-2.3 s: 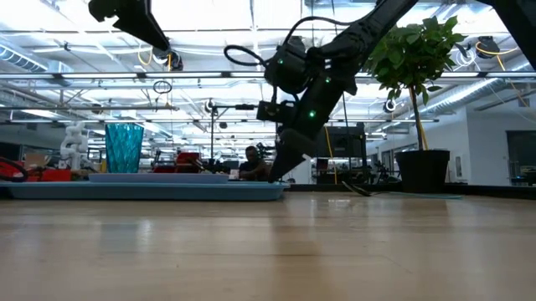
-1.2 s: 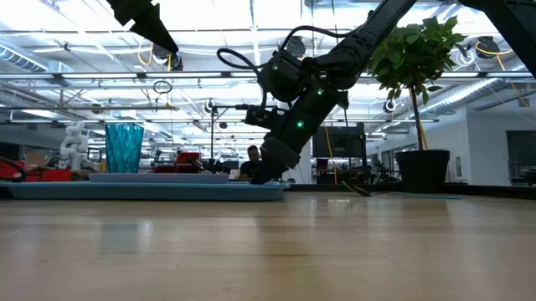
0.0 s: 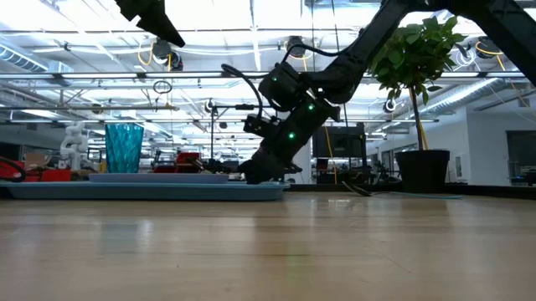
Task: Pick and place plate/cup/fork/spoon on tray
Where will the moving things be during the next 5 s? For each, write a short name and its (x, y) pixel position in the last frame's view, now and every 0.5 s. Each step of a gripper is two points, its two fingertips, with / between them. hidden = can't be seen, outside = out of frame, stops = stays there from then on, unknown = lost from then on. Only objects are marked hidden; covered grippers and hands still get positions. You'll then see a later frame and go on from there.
pale lavender plate: (158, 178) (158, 178) (158, 178) (158, 178) (158, 178) (158, 178) (158, 178) (158, 178) (158, 178) (147, 178) (144, 178)
robot's right gripper: (248, 185)/(248, 185) (244, 173)/(244, 173) (250, 179)/(250, 179) (247, 179)/(247, 179) (246, 185)/(246, 185) (244, 195)/(244, 195) (233, 181)/(237, 181) (226, 183)/(246, 184) (237, 195)/(251, 194) (251, 192)/(253, 191) (248, 154)/(251, 154)

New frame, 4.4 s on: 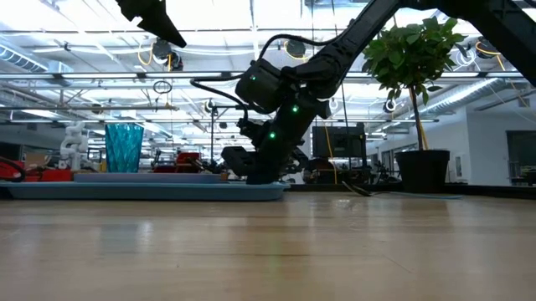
fork with wooden handle: hidden hidden (272, 88) (286, 22) (288, 5) (291, 6) (287, 15) (283, 23) (273, 63) (260, 119) (245, 154)
robot's left gripper: (185, 45)/(186, 47) (185, 45)/(186, 47) (201, 43)/(201, 44) (258, 6)/outside (279, 18)/(282, 8) (292, 6)/outside outside (291, 26)/(291, 22) (278, 90)/(279, 85) (256, 138)/(258, 134) (239, 169)/(244, 164)
robot's right gripper: (251, 193)/(252, 192) (251, 163)/(253, 163) (259, 94)/(261, 94) outside/(275, 1) outside outside outside (271, 3)/(275, 14) (308, 59)/(314, 64) (327, 77)/(327, 82) (355, 85)/(349, 90)

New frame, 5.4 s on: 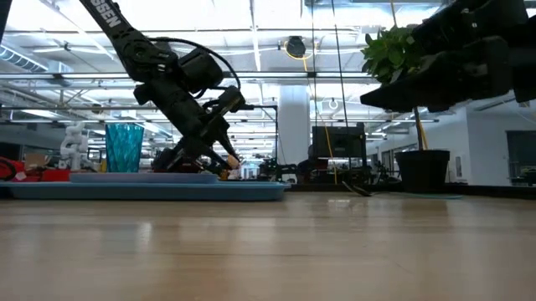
fork with wooden handle: (235, 161) (215, 172) hidden hidden hidden hidden hidden (239, 176) (270, 152) (263, 161) (264, 153)
robot's left gripper: (232, 168)/(237, 163) (212, 178)/(218, 173) (207, 190)/(220, 180) (220, 172)/(232, 159) (232, 144)/(243, 134) (231, 159)/(243, 155) (228, 190)/(241, 190) (246, 185)/(247, 185) (282, 139)/(282, 138) (269, 152)/(269, 152) (279, 135)/(279, 135)
robot's right gripper: (374, 96)/(362, 100) (376, 100)/(363, 103) (374, 94)/(362, 98) (374, 93)/(362, 98) (376, 92)/(363, 98) (376, 90)/(363, 98) (376, 89)/(363, 97) (375, 88)/(363, 96) (376, 90)/(364, 98) (382, 90)/(368, 98) (383, 92)/(368, 99)

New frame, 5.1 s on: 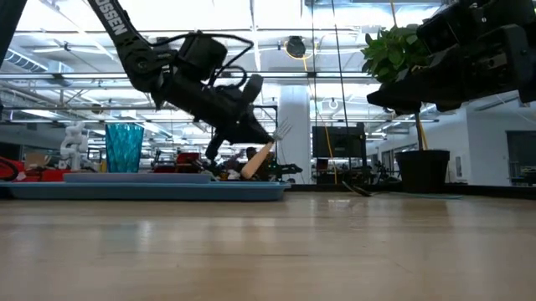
fork with wooden handle: (265, 150) (247, 161) (240, 167) hidden hidden hidden hidden hidden hidden hidden hidden
robot's left gripper: (274, 140)/(274, 140) (255, 151)/(256, 151) (242, 165)/(244, 163) (235, 176)/(238, 173) (238, 141)/(241, 139) (237, 119)/(240, 118) (228, 127)/(231, 126) (244, 168)/(247, 167) (243, 171)/(246, 171) (248, 172)/(252, 172) (237, 178)/(252, 176)
robot's right gripper: (383, 93)/(369, 100) (385, 100)/(370, 107) (385, 100)/(370, 106) (385, 100)/(370, 106) (385, 100)/(370, 107) (388, 108)/(374, 117) (386, 104)/(373, 115) (387, 109)/(374, 120) stops

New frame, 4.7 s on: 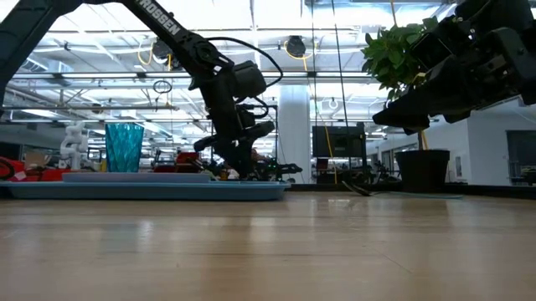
fork with wooden handle: hidden hidden hidden hidden hidden hidden hidden (247, 167) (252, 169) (256, 170) (231, 165)
robot's left gripper: (244, 173)/(251, 172) (237, 181)/(251, 179) (246, 180)/(247, 180) (247, 180)/(248, 180) (243, 180)/(252, 179) (242, 184)/(247, 183) (244, 183)/(244, 183) (264, 160)/(264, 160) (275, 157)/(275, 157) (272, 156)/(272, 156) (239, 146)/(239, 146)
robot's right gripper: (388, 111)/(375, 121) (388, 110)/(374, 120) (387, 108)/(374, 119) (388, 110)/(374, 120) (389, 113)/(375, 123) (389, 113)/(375, 122) (396, 110)/(381, 120) (417, 107)/(396, 118) (423, 109)/(400, 120) (425, 108)/(401, 119) (421, 102)/(398, 113)

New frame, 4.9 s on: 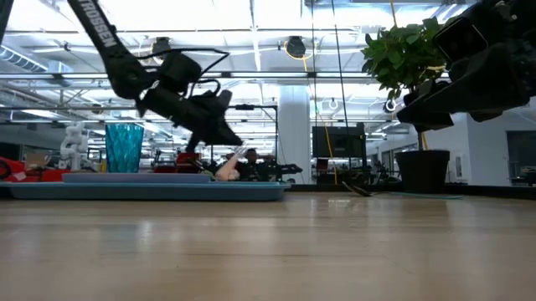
fork with wooden handle: (231, 163) (229, 171) (225, 176) (219, 178) hidden hidden hidden hidden hidden hidden hidden
robot's left gripper: (244, 143)/(244, 143) (236, 156)/(236, 156) (238, 160)/(238, 160) (231, 169)/(232, 169) (230, 170)/(234, 168) (234, 157)/(238, 155) (223, 141)/(223, 141) (222, 139)/(222, 139) (222, 175)/(222, 175) (223, 184)/(223, 184) (221, 191)/(221, 192)
robot's right gripper: (423, 107)/(400, 118) (418, 91)/(396, 104) (419, 93)/(396, 105) (419, 93)/(396, 105) (419, 93)/(396, 105) (418, 94)/(395, 105) (375, 103)/(368, 110) (361, 98)/(358, 103) (364, 106)/(361, 109) (365, 110)/(362, 111) (366, 112)/(363, 113)

